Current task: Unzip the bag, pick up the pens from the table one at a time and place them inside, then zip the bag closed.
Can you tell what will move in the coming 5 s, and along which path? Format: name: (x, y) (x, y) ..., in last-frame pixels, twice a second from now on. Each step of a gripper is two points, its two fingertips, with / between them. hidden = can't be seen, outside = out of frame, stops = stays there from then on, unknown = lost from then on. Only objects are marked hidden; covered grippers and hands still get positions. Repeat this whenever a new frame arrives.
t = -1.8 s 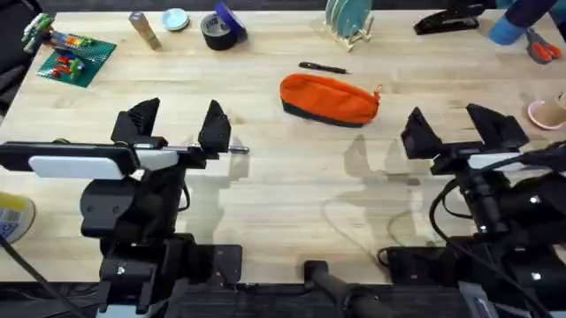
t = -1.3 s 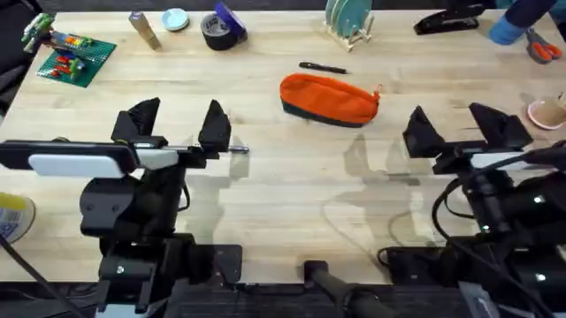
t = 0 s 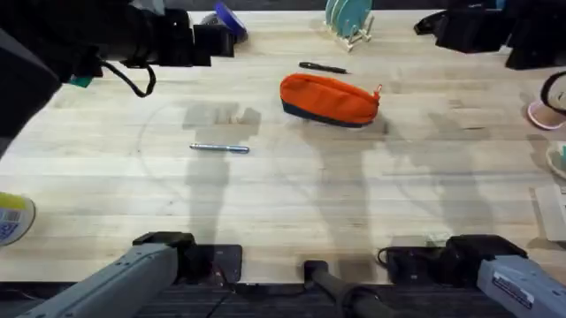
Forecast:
robot's left gripper: (170, 47)/(219, 47) (171, 54)/(220, 54) (188, 22)/(236, 32) (264, 8)/(289, 60) (275, 3)/(294, 62) (278, 6)/(293, 65) (286, 35)/(297, 80) (295, 53)/(303, 92) (298, 57)/(305, 94) (302, 68)/(308, 103) (302, 71)/(307, 98)
robot's right gripper: (443, 25)/(499, 23) (441, 26)/(497, 24) (438, 33)/(493, 32) stops

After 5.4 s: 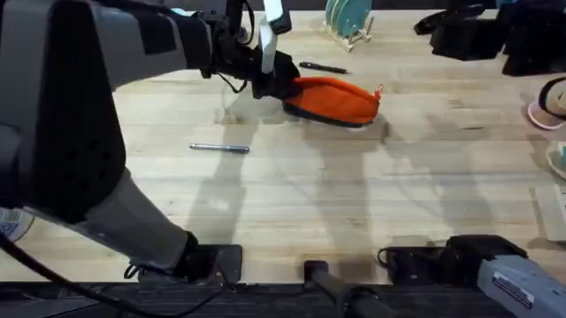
robot's right gripper: (438, 35)/(493, 33) (435, 46)/(489, 44) (449, 75)/(510, 54) (438, 78)/(489, 43) (425, 87)/(451, 61) (423, 107)/(444, 73) (419, 108)/(437, 75) (417, 107)/(435, 74) (415, 85)/(434, 74) (420, 57)/(434, 83) (422, 54)/(434, 90)

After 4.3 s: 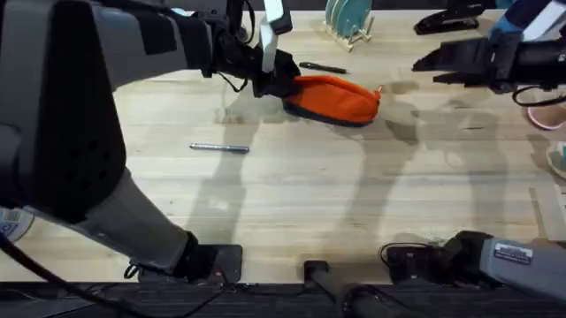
robot's right gripper: (418, 65)/(436, 76) (422, 52)/(433, 86) (400, 65)/(422, 97) (381, 67)/(412, 93) (373, 79)/(402, 105) (363, 83)/(390, 105) (371, 89)/(382, 99) (377, 95)/(377, 95) (380, 92)/(380, 92) (385, 84)/(385, 84) (380, 84)/(380, 84)

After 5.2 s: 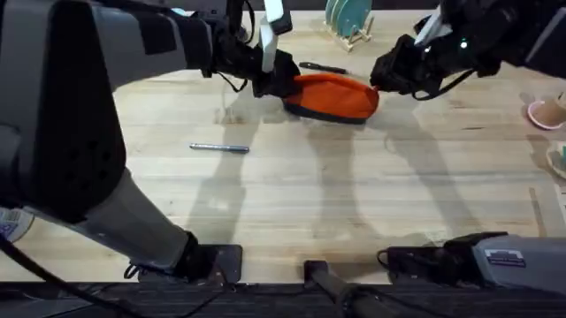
robot's left gripper: (303, 82)/(303, 82) (303, 82)/(303, 82) (303, 82)/(303, 82) (303, 82)/(303, 82) (303, 82)/(303, 82) (303, 82)/(303, 82) (303, 82)/(303, 82) (303, 82)/(303, 82) (303, 82)/(303, 82) (300, 65)/(306, 100) (293, 66)/(301, 101)
robot's right gripper: (376, 83)/(376, 83) (366, 78)/(367, 78) (350, 72)/(350, 72) (332, 70)/(333, 70) (322, 64)/(322, 64) (301, 65)/(301, 65) (294, 66)/(298, 67) (296, 50)/(330, 63) (303, 43)/(339, 59) (315, 43)/(350, 60) (323, 38)/(361, 48)

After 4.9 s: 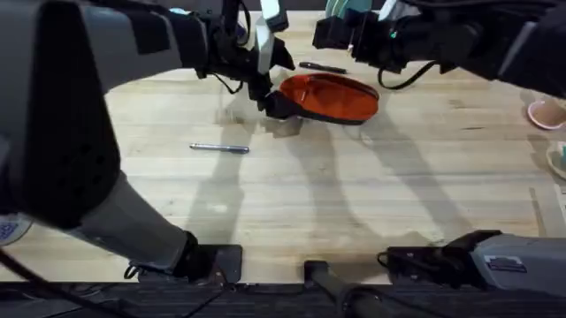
robot's left gripper: (296, 70)/(303, 104) (280, 61)/(290, 97) (259, 41)/(281, 84) (253, 43)/(278, 87) (253, 52)/(277, 94) stops
robot's right gripper: (321, 44)/(357, 56) (328, 28)/(369, 36) (344, 8)/(393, 10) (371, 23)/(399, 17) (385, 25)/(385, 24) (382, 43)/(383, 43) (357, 62)/(357, 62) (349, 73)/(349, 73) (344, 83)/(344, 83) (342, 85)/(342, 85) (334, 100)/(347, 71)

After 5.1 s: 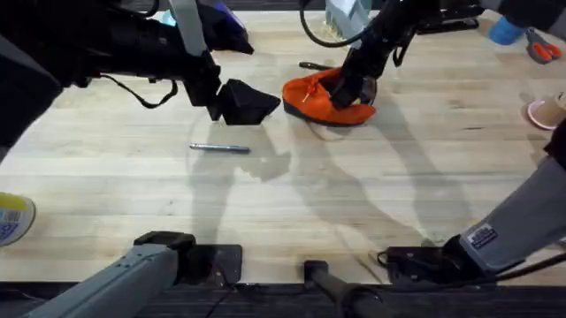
robot's left gripper: (253, 52)/(277, 94) (253, 52)/(277, 94) (253, 52)/(277, 94) (253, 54)/(277, 96) (240, 85)/(255, 133) (214, 93)/(227, 141) (215, 107)/(225, 148) (223, 126)/(231, 161) (226, 130)/(233, 164) (220, 123)/(230, 157) (219, 135)/(230, 167)
robot's right gripper: (334, 100)/(347, 71) (333, 100)/(348, 71) (339, 77)/(360, 43) (340, 69)/(368, 39) stops

